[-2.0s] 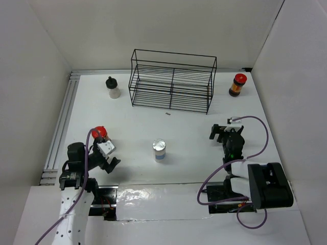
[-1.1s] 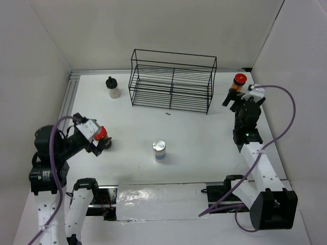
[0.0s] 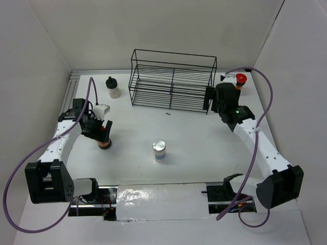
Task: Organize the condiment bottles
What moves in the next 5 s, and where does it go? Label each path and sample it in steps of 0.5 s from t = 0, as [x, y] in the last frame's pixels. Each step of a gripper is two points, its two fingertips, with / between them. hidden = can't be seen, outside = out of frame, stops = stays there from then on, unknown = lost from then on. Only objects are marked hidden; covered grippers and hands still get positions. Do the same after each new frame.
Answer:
red-lidded sauce jar: [102, 138] [103, 137] [118, 114] [133, 117] [132, 118] [132, 118] [134, 117] [147, 109] [174, 74] [187, 67] [186, 75]
robot's left gripper: [93, 136]/[108, 141] [94, 136]/[107, 140] [112, 109]/[122, 117] [128, 110]/[135, 121] [127, 111]/[134, 122] [128, 111]/[135, 121] [131, 104]/[140, 118] [126, 90]/[137, 105] [104, 93]/[119, 104] [99, 97]/[114, 107] [95, 98]/[110, 106]
robot's right gripper: [207, 103]/[226, 105] [203, 105]/[221, 106] [171, 111]/[186, 101] [137, 130]/[142, 112] [129, 125]/[133, 112] [128, 124]/[132, 111] [130, 125]/[135, 113] [141, 117]/[148, 107] [180, 62]/[193, 59] [181, 70]/[193, 68] [181, 75]/[192, 74]

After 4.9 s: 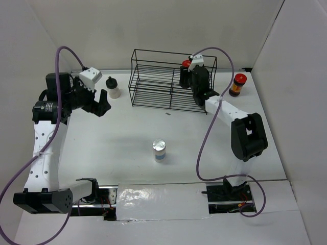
red-lidded sauce jar: [238, 85] [238, 85] [238, 85] [238, 85] [238, 85] hidden hidden hidden hidden [216, 48] [207, 66]
robot's left gripper: [95, 97]/[111, 106] [94, 97]/[110, 106] [95, 97]/[110, 106] [95, 96]/[111, 105] [96, 95]/[112, 104] [94, 91]/[110, 99] [89, 91]/[105, 98] [88, 92]/[104, 98] [89, 92]/[105, 99] [92, 91]/[108, 97] [93, 92]/[108, 97]
robot's right gripper: [181, 75]/[193, 73] [177, 75]/[193, 72] [180, 70]/[197, 67] [233, 48]/[233, 48] [240, 80]/[257, 87] [232, 87]/[247, 92] [230, 83]/[245, 88] [232, 82]/[243, 86] [234, 72]/[247, 74] [212, 44]/[229, 43] [196, 75]/[210, 72]

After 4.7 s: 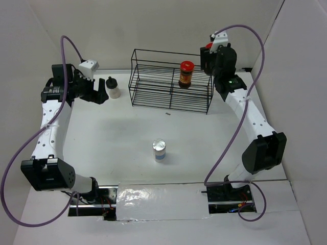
red-lidded sauce jar: [209, 58] [205, 71] [203, 78] [203, 77] [205, 77] stops
silver-lidded shaker with blue label: [159, 150] [159, 150] [159, 150] [159, 150] [159, 150] [159, 150] [159, 150] [159, 150] [164, 126] [162, 82] [157, 68]
robot's left gripper: [92, 91]/[108, 97] [93, 93]/[109, 98] [93, 93]/[109, 98] [97, 94]/[111, 99] [123, 102]/[132, 113] [152, 135]/[153, 151] [158, 137]/[159, 154] [159, 140]/[160, 152] [164, 114]/[167, 127] [154, 61]/[162, 74] [156, 63]/[165, 73]
robot's right gripper: [203, 57]/[218, 55] [196, 77]/[209, 74] [197, 75]/[209, 73] [194, 73]/[211, 71] [200, 69]/[217, 67] [214, 60]/[235, 58] [208, 76]/[229, 72] [210, 78]/[231, 74] [210, 79]/[232, 76] [210, 81]/[231, 78] [211, 86]/[232, 83]

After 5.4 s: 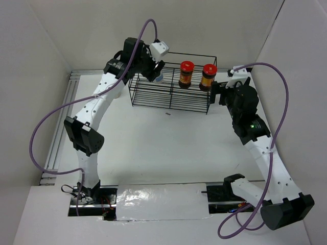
silver-lidded shaker with blue label: [155, 72] [157, 77] [156, 76] [156, 76] [156, 75] [155, 72] hidden hidden hidden [161, 74] [161, 74]
robot's left gripper: [151, 65]/[160, 74] [154, 70]/[161, 79] [153, 68]/[160, 78] [152, 67]/[159, 78] [149, 61]/[160, 75] [125, 48]/[141, 58] [96, 67]/[112, 72] [91, 71]/[107, 75] [92, 71]/[108, 75] [93, 71]/[108, 76] [98, 79]/[113, 82]
robot's right gripper: [211, 88]/[232, 86] [168, 103]/[179, 87] [154, 93]/[165, 78] [150, 83]/[158, 72] [151, 78]/[158, 71] [150, 73]/[159, 69] [154, 74]/[164, 71] [153, 74]/[169, 71] [153, 75]/[170, 72] [151, 59]/[169, 56] [154, 35]/[169, 31]

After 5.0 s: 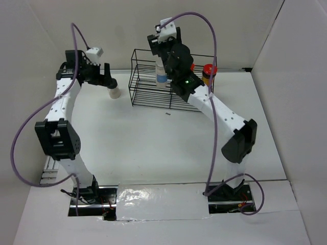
clear bottle with black cap: [113, 88] [113, 88] [113, 88] [113, 88] [112, 88] [107, 81] [116, 63] [140, 72] [140, 73] [141, 76] [141, 76]
robot's left gripper: [98, 79]/[113, 82] [103, 79]/[118, 82] [103, 76]/[117, 80] [105, 84]/[119, 87] [106, 83]/[117, 86] [98, 74]/[109, 78] [110, 55]/[122, 63] [135, 64]/[145, 72] [135, 65]/[144, 74] [136, 69]/[146, 77] [136, 67]/[148, 76]
robot's right gripper: [154, 35]/[169, 31] [164, 50]/[183, 41] [165, 54]/[185, 45] [165, 56]/[185, 46] [166, 55]/[186, 45] [168, 60]/[188, 50] [176, 63]/[196, 53] [186, 66]/[208, 58] [190, 68]/[212, 60] [190, 70]/[213, 61] [192, 73]/[215, 65]

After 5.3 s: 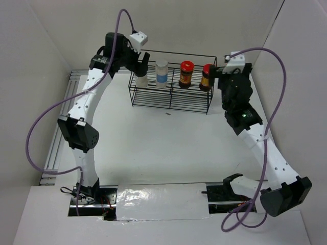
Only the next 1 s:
robot's left gripper: [134, 59]/[148, 69] [81, 77]/[99, 80] [83, 110]/[98, 109]
robot's right gripper: [215, 69]/[238, 69] [249, 101]/[265, 112] [245, 103]/[259, 116]

